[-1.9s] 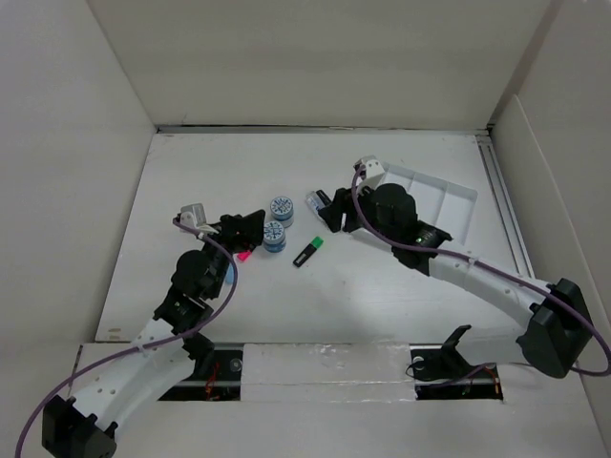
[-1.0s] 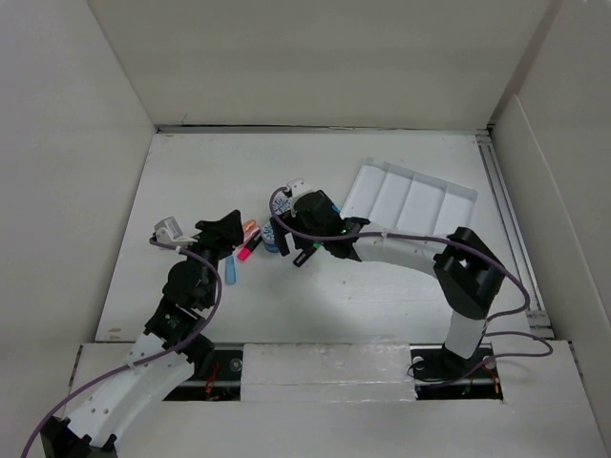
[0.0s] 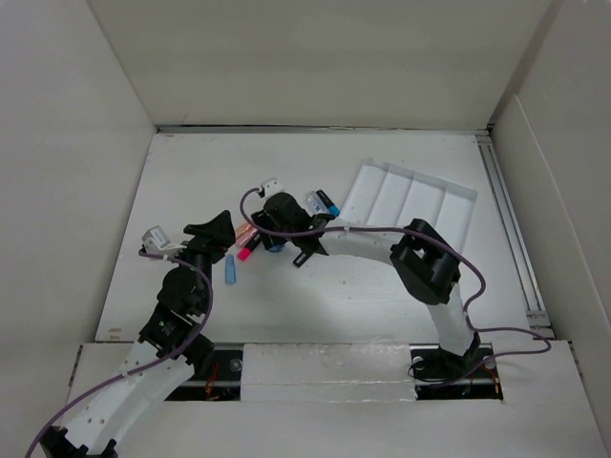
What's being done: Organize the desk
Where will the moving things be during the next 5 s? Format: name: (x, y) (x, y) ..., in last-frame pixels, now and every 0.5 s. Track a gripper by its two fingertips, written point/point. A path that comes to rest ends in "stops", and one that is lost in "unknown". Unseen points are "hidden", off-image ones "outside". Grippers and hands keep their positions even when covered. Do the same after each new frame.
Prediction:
blue jar with patterned lid: (275, 238) (292, 223) (372, 170) (422, 187) (462, 198) (459, 203) stops
blue jar with patterned lid: hidden hidden (282, 212) (282, 212) (282, 212) (282, 212) (282, 212) (282, 212) (289, 207) (328, 179) (399, 202)
robot's left gripper: (207, 227)/(226, 210) (209, 226)/(229, 210) (213, 225)/(232, 210) (217, 224)/(237, 210) (221, 223)/(241, 210) (221, 223)/(241, 210) (227, 219)/(232, 215) (223, 221)/(236, 213) (223, 221)/(237, 213) (233, 222)/(249, 213) (251, 224)/(270, 218)
robot's right gripper: (264, 236)/(282, 226) (274, 210)/(295, 200) (367, 160)/(388, 162) (422, 174)/(441, 184) (468, 185)/(484, 201) (461, 177)/(482, 198) (348, 158)/(366, 159) (275, 216)/(299, 202) (274, 212)/(292, 203) (286, 194)/(307, 187) (427, 207)/(448, 219)

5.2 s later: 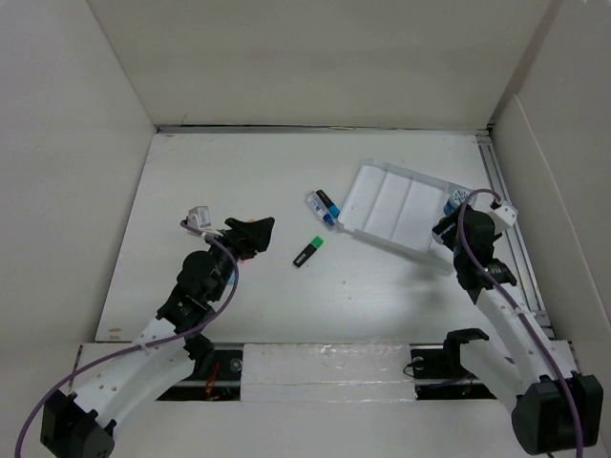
clear glue bottle with blue cap: (320, 209) (320, 209) (320, 209) (320, 209) (319, 209) (316, 209) (311, 204) (397, 194) (430, 205) hidden hidden
robot's left gripper: (252, 223)/(271, 217) (252, 222)/(270, 217) (250, 222)/(268, 216) (239, 218)/(251, 214) (239, 220)/(252, 215) (239, 220)/(252, 215) (239, 220)/(252, 215) (245, 224)/(260, 217) (246, 225)/(266, 216) (271, 226)/(288, 221) (298, 238)/(321, 240)
robot's right gripper: (445, 220)/(463, 235) (450, 224)/(468, 243) (444, 211)/(444, 211) (325, 186)/(341, 184) (315, 209)/(328, 207) (309, 215)/(322, 212) (311, 202)/(320, 202) (417, 189)/(426, 193) (421, 195)/(438, 205) (383, 194)/(386, 194) (379, 205)/(391, 206)

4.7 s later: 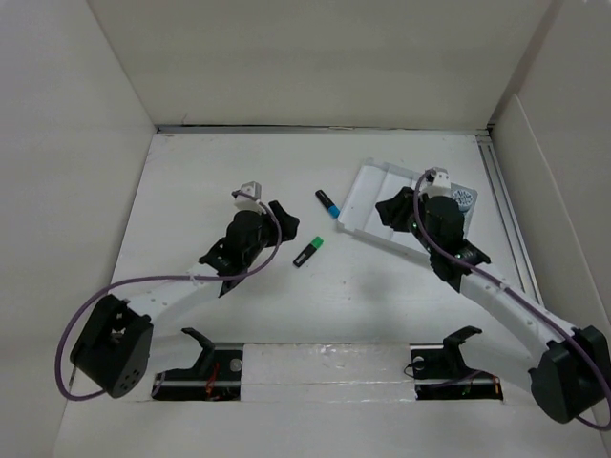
black highlighter with green cap: (307, 252) hidden hidden (333, 225) (354, 207) (376, 188) (373, 193) stops
robot's left gripper: (278, 224)/(297, 220) (293, 241)/(316, 243) (299, 244)/(314, 247) (308, 244)/(316, 245) (358, 191)/(365, 192) (375, 176)/(382, 178) (369, 176)/(380, 178) (339, 176)/(357, 175) (314, 192)/(329, 184) (318, 199)/(332, 193) (318, 204)/(331, 199)
robot's right gripper: (377, 203)/(388, 204) (379, 208)/(391, 209) (380, 207)/(391, 209) (382, 207)/(393, 208) (392, 207)/(403, 209) (396, 204)/(406, 207) (393, 206)/(404, 208) (390, 207)/(401, 209) (386, 210)/(397, 212) (383, 212)/(393, 214) (379, 213)/(390, 215)

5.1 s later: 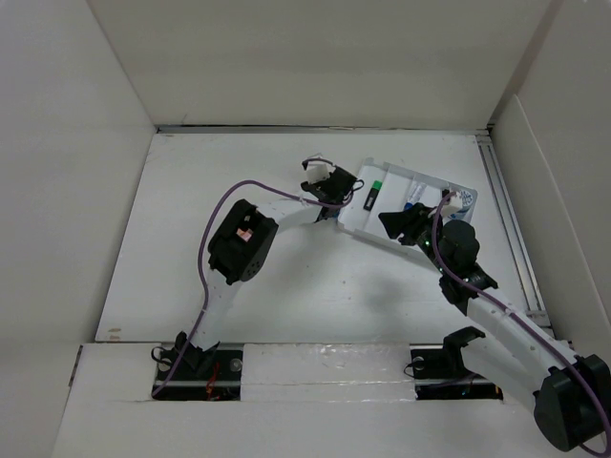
black highlighter with blue cap: (331, 202) hidden hidden (356, 197) (362, 197) (354, 203) stops
robot's left gripper: (317, 204)/(329, 199) (313, 206)/(320, 204) (312, 201)/(320, 199) (352, 190)/(360, 190) (357, 189)/(368, 191) (343, 190)/(362, 193) (263, 192)/(282, 184) (208, 214)/(221, 201) (212, 215)/(225, 203) (211, 215)/(224, 203) (202, 219)/(212, 207)
robot's right gripper: (379, 213)/(390, 215) (379, 213)/(390, 215) (378, 214)/(389, 215) (379, 213)/(390, 214) (382, 211)/(393, 212) (388, 211)/(389, 211) (309, 229)/(324, 225) (247, 248)/(271, 237) (245, 248)/(268, 238) (244, 246)/(266, 236) (243, 236)/(243, 236)

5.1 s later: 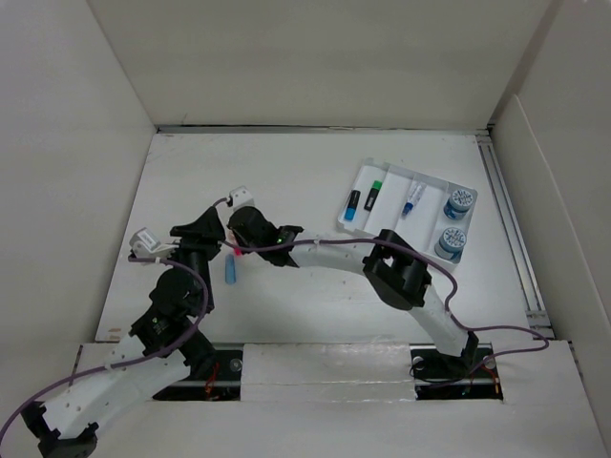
black highlighter with pink cap: (248, 243) (249, 243) (254, 246) (255, 247) hidden hidden (269, 250) stops
robot's left gripper: (202, 219)/(212, 207) (205, 219)/(216, 207) (206, 219)/(218, 207) (205, 219)/(216, 207) (205, 219)/(216, 207) (205, 219)/(217, 207) (207, 218)/(218, 207) (209, 218)/(221, 207) stops
robot's right gripper: (242, 235)/(242, 235) (238, 245)/(238, 245) (260, 256)/(260, 256) (246, 241)/(246, 241) (236, 249)/(236, 249) (259, 257)/(259, 257) (260, 233)/(277, 225) (267, 251)/(279, 244) (277, 246)/(277, 246) (268, 249)/(288, 238) (256, 255)/(271, 236)

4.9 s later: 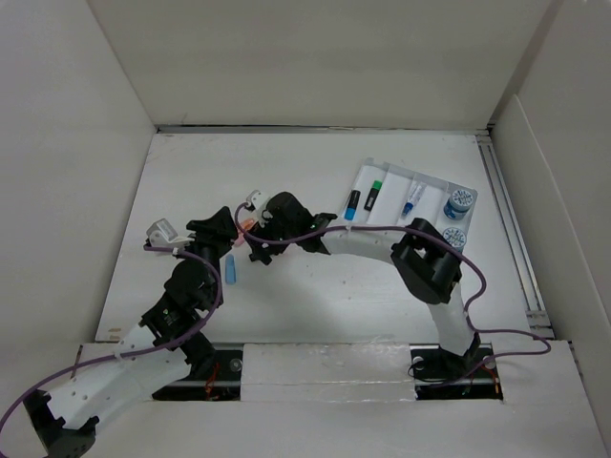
black highlighter with pink cap: (266, 252) (266, 252) (268, 251) (284, 233) (330, 207) (370, 190) (364, 197) stops
robot's left gripper: (213, 218)/(225, 207) (213, 218)/(226, 207) (214, 218)/(227, 207) (214, 218)/(227, 207) (222, 218)/(237, 208) (228, 216)/(244, 206) (249, 211)/(253, 209) (243, 229)/(265, 216) (223, 263)/(236, 253) (223, 272)/(237, 262) (223, 276)/(236, 266)
robot's right gripper: (256, 254)/(272, 235) (262, 258)/(274, 239) (269, 262)/(275, 254) (281, 265)/(286, 260) (341, 201)/(348, 201) (359, 191)/(375, 197) (352, 200)/(352, 200) (340, 217)/(352, 214) (342, 217)/(353, 215) (338, 221)/(350, 218) (337, 223)/(350, 220)

